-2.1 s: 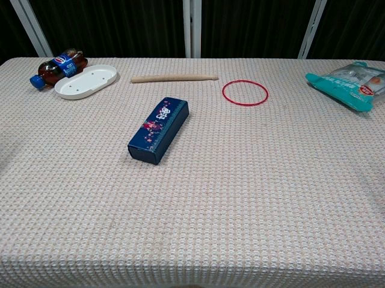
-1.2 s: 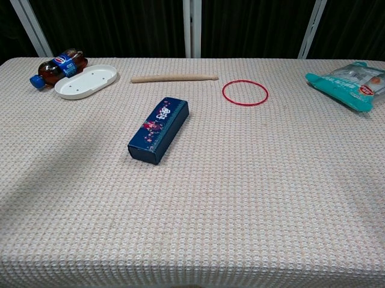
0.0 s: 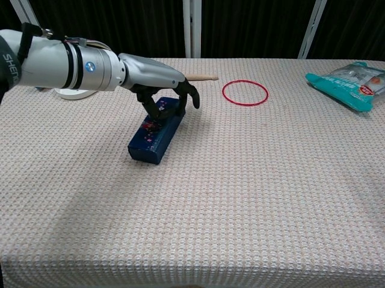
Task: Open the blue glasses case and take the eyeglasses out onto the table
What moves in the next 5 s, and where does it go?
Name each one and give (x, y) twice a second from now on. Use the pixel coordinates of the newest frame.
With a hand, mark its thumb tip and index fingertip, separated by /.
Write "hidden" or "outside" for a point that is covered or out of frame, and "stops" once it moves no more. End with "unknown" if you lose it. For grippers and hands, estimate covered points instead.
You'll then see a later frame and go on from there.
blue glasses case: (158, 130) (132, 129) (125, 129) (124, 130) (123, 126) (121, 120) (118, 113) (119, 109) (120, 109) (122, 112) (131, 123)
left robot hand: (176, 110)/(179, 115) (121, 102)/(125, 109) (112, 115)/(129, 98) (116, 131)/(132, 109) (117, 127)/(127, 112) (114, 120)/(121, 107) (110, 100)/(118, 90) (107, 79)/(117, 74) (114, 87)/(122, 86) (126, 110)/(133, 112) (122, 124)/(130, 124)

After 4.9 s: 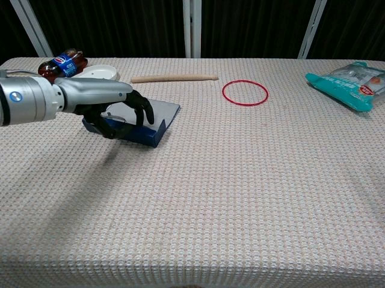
blue glasses case: (132, 121) (127, 128) (127, 128) (164, 143) (179, 157) (179, 157) (179, 157) (177, 159) (164, 162) (134, 156) (125, 148)
thin-framed eyeglasses: (125, 125) (114, 131) (114, 131) (143, 142) (162, 152) (162, 152) (161, 152) (160, 152) (153, 148) (137, 137) (135, 133)
left robot hand: (131, 128)/(139, 126) (85, 110)/(96, 115) (71, 109)/(79, 115) (122, 108)/(126, 111) (159, 110)/(170, 103) (159, 147)/(185, 100) (153, 169)/(182, 119) (151, 175)/(179, 128) (134, 163)/(170, 123) (111, 133)/(141, 96) (128, 125)/(152, 105)

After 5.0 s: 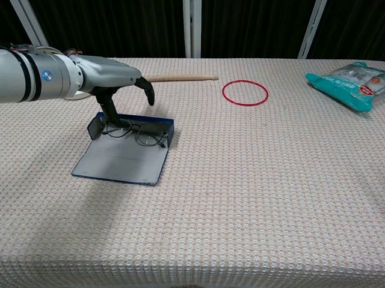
blue glasses case: (125, 148) (125, 148) (125, 148) (125, 147) (131, 135) (143, 115) (145, 120) stops
thin-framed eyeglasses: (135, 133) (135, 133) (135, 133) (135, 131) (139, 119) (142, 104) (128, 130) (122, 140) stops
left robot hand: (128, 125)/(152, 105) (137, 126)/(147, 116) (138, 125)/(144, 118) (137, 123)/(141, 117) (138, 110)/(142, 103) (147, 89)/(149, 80) (154, 96)/(162, 76) (153, 101)/(165, 77) (119, 134)/(129, 122) (120, 142)/(128, 132) (122, 139)/(125, 135)

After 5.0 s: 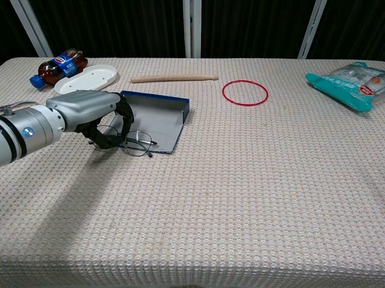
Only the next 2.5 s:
thin-framed eyeglasses: (122, 140) (121, 139) (109, 143) (95, 162) (115, 172) (115, 173)
left robot hand: (122, 139)/(125, 135) (120, 137)/(122, 134) (106, 141)/(109, 138) (82, 152)/(90, 137) (78, 141)/(96, 78) outside

